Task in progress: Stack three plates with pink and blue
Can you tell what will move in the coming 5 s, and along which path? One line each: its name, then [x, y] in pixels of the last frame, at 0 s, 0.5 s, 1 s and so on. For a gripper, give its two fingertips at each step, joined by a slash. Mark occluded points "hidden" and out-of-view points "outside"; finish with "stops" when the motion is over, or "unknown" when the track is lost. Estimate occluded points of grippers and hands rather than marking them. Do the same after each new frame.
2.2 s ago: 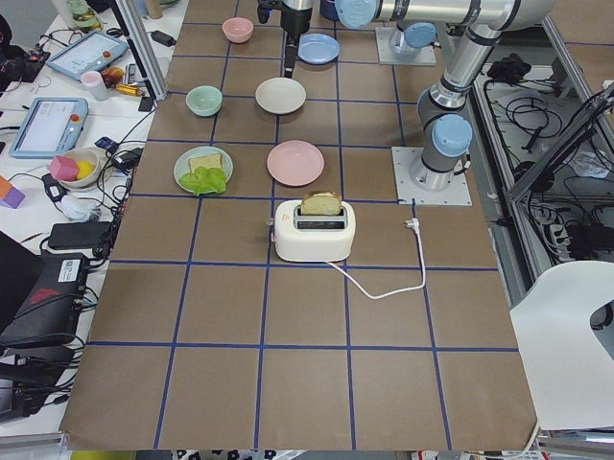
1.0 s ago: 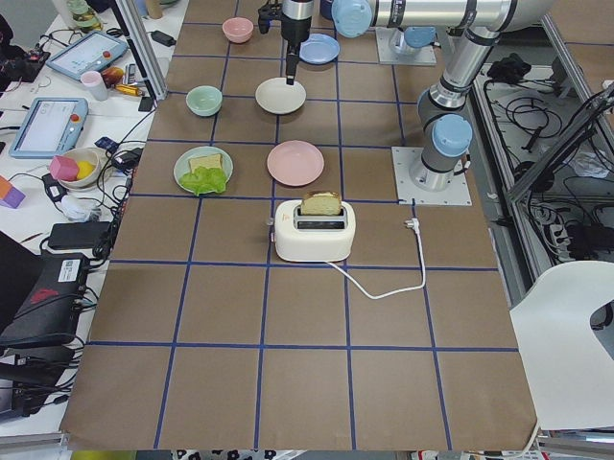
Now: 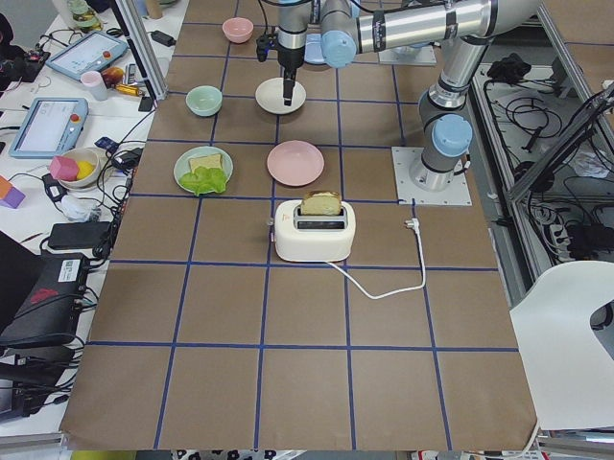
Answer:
pink plate: [296, 163] [296, 163] [296, 163] [296, 163] [296, 163] [296, 163] [296, 163] [295, 164] [292, 165] [284, 160] [272, 143]
blue plate: [317, 48] [317, 48] [317, 48] [317, 48] [317, 48] [317, 48] [317, 48] [316, 47] [313, 44] [308, 35] [302, 25]
robot's left gripper: [288, 106]/[290, 89] [288, 120]/[290, 103] [295, 131]/[297, 115] [298, 136]/[299, 123] [299, 141]/[300, 130] [298, 144]/[298, 135] [298, 146]/[298, 138] [296, 148]/[296, 141] [293, 150]/[294, 148] [288, 146]/[288, 145] [273, 122]/[273, 122]
robot's right gripper: outside [294, 8]/outside [306, 32]/[308, 21] [314, 36]/[315, 27] [318, 40]/[319, 32] [318, 41]/[319, 35] [318, 41]/[319, 38] [318, 39]/[318, 39] [316, 33]/[316, 32] [310, 21]/[310, 21] [304, 12]/[305, 11]

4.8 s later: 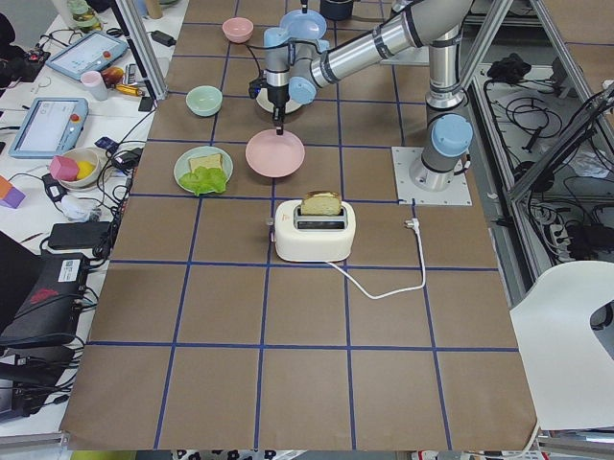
pink plate: [274, 152] [269, 126] [263, 101] [264, 86] [273, 81] [279, 82] [283, 86] [284, 90] [283, 91] stops
robot's left gripper: [279, 133]/[279, 132] [266, 104]/[266, 103] [266, 83]/[266, 82] [271, 71]/[272, 71] [280, 68]/[280, 68] [282, 68]/[282, 67] [287, 73]/[287, 72] [287, 76]/[287, 76] [286, 77]/[286, 77] [285, 79]/[285, 78] [283, 76]/[284, 72]

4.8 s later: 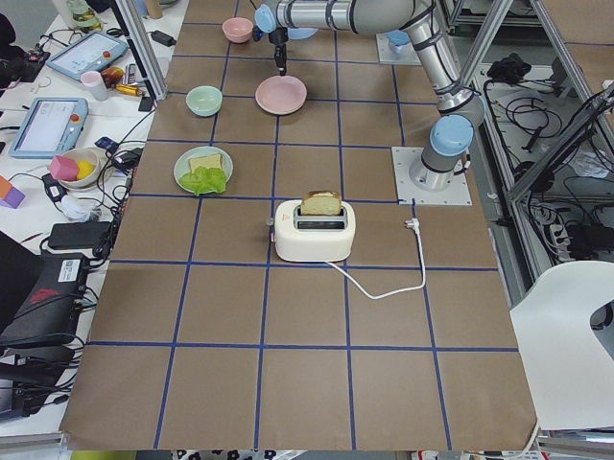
blue plate: [296, 22] [292, 30] [288, 39] [284, 54] [280, 69] [282, 79] [283, 88] stops
robot's left gripper: [284, 78]/[285, 76] [281, 65]/[283, 58] [269, 37]/[271, 28] [262, 29]/[265, 19] [267, 36]/[269, 25] [276, 47]/[277, 34] [288, 54]/[289, 42] [296, 56]/[297, 42] [300, 63]/[301, 46] [301, 63]/[303, 45] [296, 61]/[299, 43]
robot's right gripper: [301, 8]/[301, 7] [299, 11]/[299, 11] [294, 26]/[294, 26] [286, 39]/[286, 39] [289, 53]/[289, 52] [293, 67]/[293, 66] [290, 70]/[292, 68] [277, 57]/[283, 46] [276, 25]/[280, 12] outside outside

